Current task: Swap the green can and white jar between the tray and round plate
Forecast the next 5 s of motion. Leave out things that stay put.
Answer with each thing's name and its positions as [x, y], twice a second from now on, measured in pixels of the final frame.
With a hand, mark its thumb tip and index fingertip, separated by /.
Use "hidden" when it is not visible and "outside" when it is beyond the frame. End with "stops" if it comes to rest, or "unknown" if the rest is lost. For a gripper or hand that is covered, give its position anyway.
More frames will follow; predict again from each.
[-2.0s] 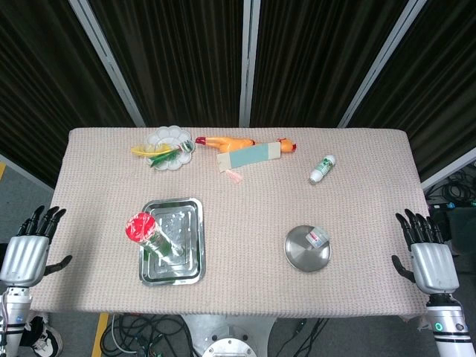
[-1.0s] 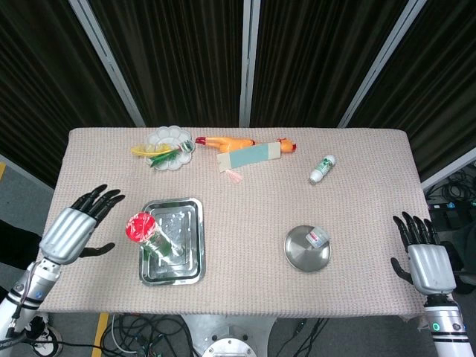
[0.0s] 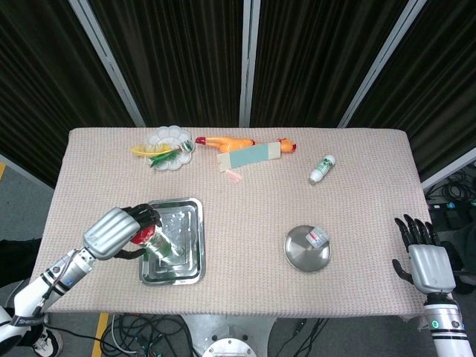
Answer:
green can with red lid: [153, 237] [158, 233] [197, 208] [234, 196] [239, 196] stops
left robot hand: [145, 251]/[161, 225] [153, 244]/[165, 222] [195, 218]/[210, 199] [234, 202]/[248, 184] [236, 201]/[260, 174] [223, 203]/[248, 169] [157, 204]/[171, 165] [126, 209]/[136, 167] [120, 213]/[131, 173] [118, 215]/[127, 175] [119, 217]/[129, 177]
right robot hand: [393, 260]/[396, 219] [396, 260]/[399, 218] [399, 260]/[402, 218] [396, 264]/[398, 223] [395, 265]/[397, 224] [382, 264]/[381, 223] [351, 255]/[347, 214] [324, 251]/[320, 210] [314, 251]/[309, 210] [310, 247]/[305, 216] [311, 245]/[307, 223]

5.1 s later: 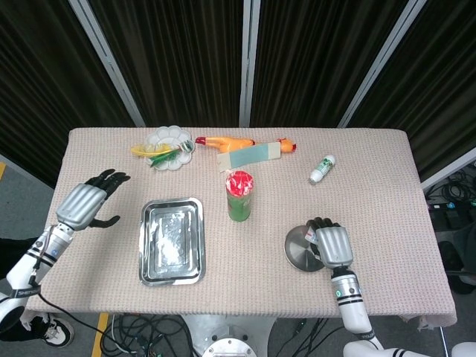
green can with red lid: [239, 196] [239, 196] [239, 196] [239, 196] [239, 196] [239, 196] [239, 196] [239, 196] [254, 196] [280, 196] [317, 225]
small white jar: [315, 235] [309, 234] [266, 251] [244, 254] stops
left robot hand: [119, 217]/[129, 177] [118, 216]/[127, 176] [108, 216]/[116, 174] [103, 215]/[110, 173] [100, 213]/[106, 171] [94, 214]/[97, 172] [96, 219]/[100, 176] [95, 221]/[99, 177] [101, 223]/[106, 180] [109, 225]/[115, 184] [113, 229]/[121, 188]
right robot hand: [312, 245]/[308, 224] [306, 242]/[301, 224] [264, 260]/[254, 242] [243, 264]/[233, 248] [242, 265]/[219, 231] [243, 241]/[222, 203] [246, 216]/[227, 171] [243, 203]/[228, 168] [259, 203]/[246, 172] [286, 208]/[274, 173] [324, 236]/[313, 202]

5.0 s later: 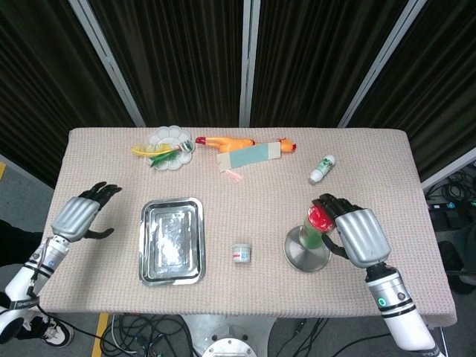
green can with red lid: [317, 225] [315, 238] [317, 238] [322, 238] stops
small white jar: [242, 253] [242, 253] [242, 253] [242, 253] [242, 253] [242, 253] [242, 253] [242, 253] [242, 253] [241, 253] [231, 245]
left robot hand: [113, 229]/[121, 188] [116, 230]/[125, 190] [117, 230]/[125, 189] [123, 236]/[135, 195] [152, 256]/[171, 217] [207, 271]/[236, 236] [227, 271]/[257, 239] [236, 270]/[261, 245] [241, 268]/[259, 251] [243, 263]/[256, 252] [235, 255]/[247, 243]
right robot hand: [324, 236]/[313, 202] [321, 246]/[309, 214] [323, 248]/[307, 208] [335, 246]/[324, 195] [361, 223]/[369, 166] [380, 213]/[396, 153] [390, 213]/[410, 152] stops

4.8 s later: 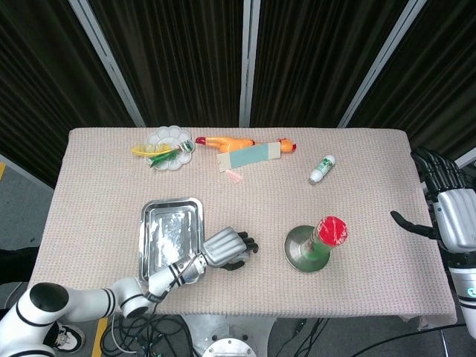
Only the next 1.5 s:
small white jar: [240, 253] [217, 234] [169, 223] [178, 230]
left robot hand: [244, 263]/[256, 251] [222, 243]/[234, 231] [175, 231]/[182, 216] [183, 237]/[191, 223]
right robot hand: [391, 212]/[411, 152] [392, 211]/[412, 152] [379, 213]/[395, 153] [378, 215]/[393, 155]

